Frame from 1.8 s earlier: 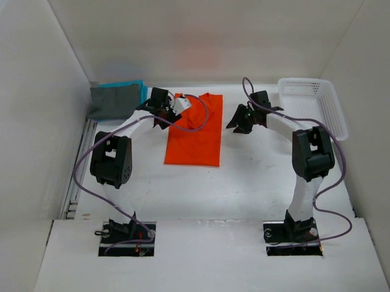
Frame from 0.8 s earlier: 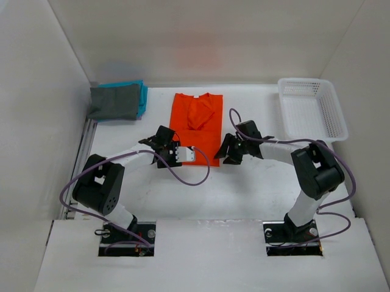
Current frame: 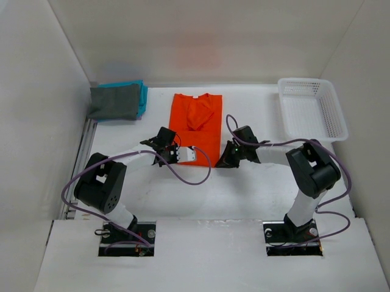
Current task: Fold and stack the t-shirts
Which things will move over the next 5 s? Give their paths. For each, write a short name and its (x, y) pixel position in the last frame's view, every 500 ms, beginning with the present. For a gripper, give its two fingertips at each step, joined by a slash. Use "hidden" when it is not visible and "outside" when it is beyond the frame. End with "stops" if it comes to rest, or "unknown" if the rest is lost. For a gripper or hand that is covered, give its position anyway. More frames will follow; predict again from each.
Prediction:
orange t-shirt: (194, 131) (192, 142) (194, 169) (193, 170) (197, 161) (204, 153) (204, 151) (203, 149) stops
robot's left gripper: (168, 157)/(168, 160) (165, 170)/(165, 172) (161, 185)/(161, 187) (166, 158)/(167, 160) (175, 143)/(176, 145) (178, 131)/(181, 135) (181, 118)/(185, 122) (185, 128)/(188, 131) (172, 117)/(185, 123) (171, 145)/(183, 149) (178, 146)/(187, 147)
robot's right gripper: (216, 166)/(216, 166) (218, 172)/(218, 172) (218, 193)/(218, 193) (221, 170)/(221, 170) (224, 156)/(224, 156) (231, 136)/(234, 138) (231, 131)/(231, 131) (226, 142)/(226, 142) (228, 130)/(231, 132) (226, 150)/(233, 153) (224, 152)/(231, 156)

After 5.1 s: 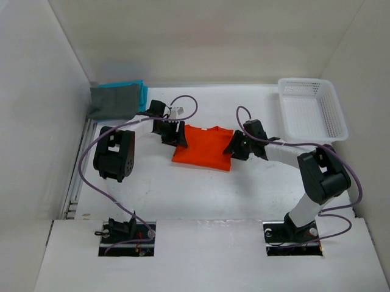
orange t-shirt: (204, 147) (205, 148) (189, 143) (169, 119) (148, 102) (129, 91) (122, 93) (117, 96) (115, 96) stops
robot's left gripper: (179, 146)/(187, 147) (189, 150)/(190, 149) (167, 138)/(169, 138) (146, 105)/(148, 106) (128, 86)/(130, 87) (110, 82)/(112, 83) (100, 87)/(102, 87) (98, 100)/(100, 101) (89, 93)/(96, 95) (89, 94)/(104, 98) (142, 122)/(156, 128)
robot's right gripper: (224, 152)/(231, 156) (223, 152)/(230, 156) (229, 148)/(236, 152) (238, 147)/(244, 152) (242, 150)/(249, 155) (244, 151)/(251, 156) (244, 151)/(251, 156) (242, 152)/(249, 157) (239, 152)/(247, 158) (232, 145)/(246, 153) (243, 145)/(260, 151)

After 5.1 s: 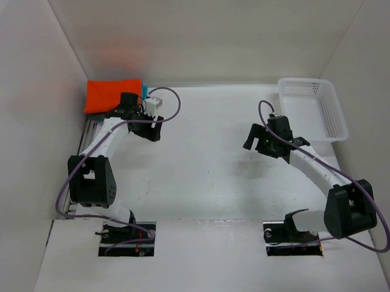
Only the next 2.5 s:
robot's left gripper: (146, 132)/(159, 138) (140, 136)/(154, 139) (143, 137)/(157, 140) (184, 159)/(194, 168) (199, 169)/(206, 180) (200, 169)/(207, 180)
robot's right gripper: (245, 146)/(262, 151) (256, 149)/(274, 156) (264, 149)/(282, 158) (264, 151)/(281, 159) (265, 153)/(283, 162) (265, 154)/(283, 162)

